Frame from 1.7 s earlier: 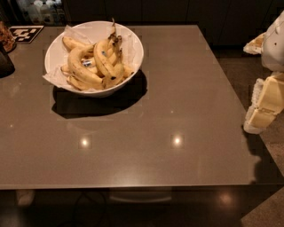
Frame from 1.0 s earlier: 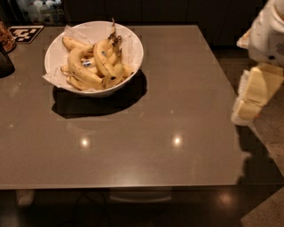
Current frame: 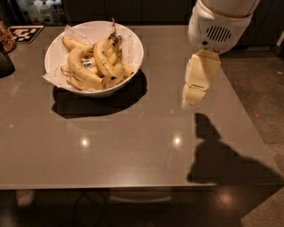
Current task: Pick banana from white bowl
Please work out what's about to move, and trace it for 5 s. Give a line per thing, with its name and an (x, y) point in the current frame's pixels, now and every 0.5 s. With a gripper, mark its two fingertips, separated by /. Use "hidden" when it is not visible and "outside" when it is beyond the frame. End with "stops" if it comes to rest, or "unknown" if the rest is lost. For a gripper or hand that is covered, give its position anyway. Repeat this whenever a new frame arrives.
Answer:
robot gripper: (189, 108)/(195, 39) (168, 111)/(173, 41) (148, 114)/(152, 43) (127, 113)/(132, 43) (105, 102)/(113, 39) (83, 91)/(94, 35) (78, 84)/(92, 35) (82, 81)/(97, 38) (88, 79)/(100, 46) (95, 77)/(102, 55) (96, 75)/(102, 56)

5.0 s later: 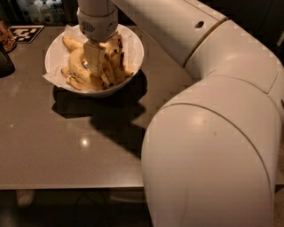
robot gripper: (96, 75)/(102, 56) (96, 74)/(102, 56) (96, 74)/(102, 56) (96, 74)/(102, 56) (96, 74)/(102, 56) (96, 74)/(102, 56) (96, 74)/(102, 56) (96, 74)/(102, 56) (96, 74)/(102, 56) (83, 76)/(109, 45) (78, 77)/(113, 41)

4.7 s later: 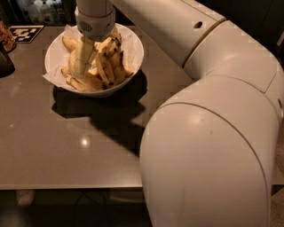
robot gripper: (79, 77)/(111, 41) (77, 77)/(113, 41) (76, 76)/(115, 41) (78, 75)/(116, 42) (87, 71)/(115, 46) (88, 70)/(115, 47) (88, 67)/(109, 49) (88, 63)/(101, 52) (89, 61)/(99, 53) (94, 58)/(106, 49) (99, 56)/(111, 47)

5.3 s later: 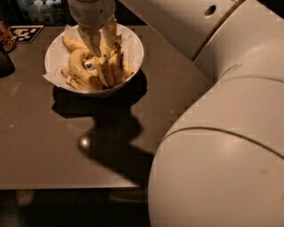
robot gripper: (99, 56)/(111, 47) (96, 62)/(108, 54) (93, 64)/(107, 56) (91, 65)/(108, 55) (89, 67)/(112, 51) (94, 65)/(110, 55) (92, 67)/(112, 55) (91, 69)/(116, 55) (94, 70)/(116, 56) (96, 70)/(114, 57) (96, 67)/(110, 55)

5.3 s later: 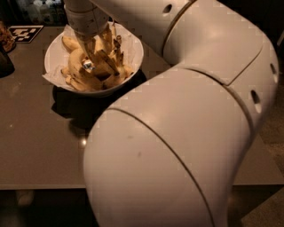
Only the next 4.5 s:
yellow banana with small blue sticker: (105, 58) (103, 52) (100, 49) (102, 50) (102, 51) (101, 57) (102, 60) (96, 60) (94, 63) (93, 67)
robot gripper: (96, 64)/(109, 53) (90, 55)/(103, 46) (84, 50)/(97, 42) (85, 52)/(98, 44) (85, 54)/(98, 46) (83, 59)/(97, 51) (83, 63)/(97, 54) (81, 66)/(94, 57) (79, 70)/(93, 60) (78, 75)/(93, 64)

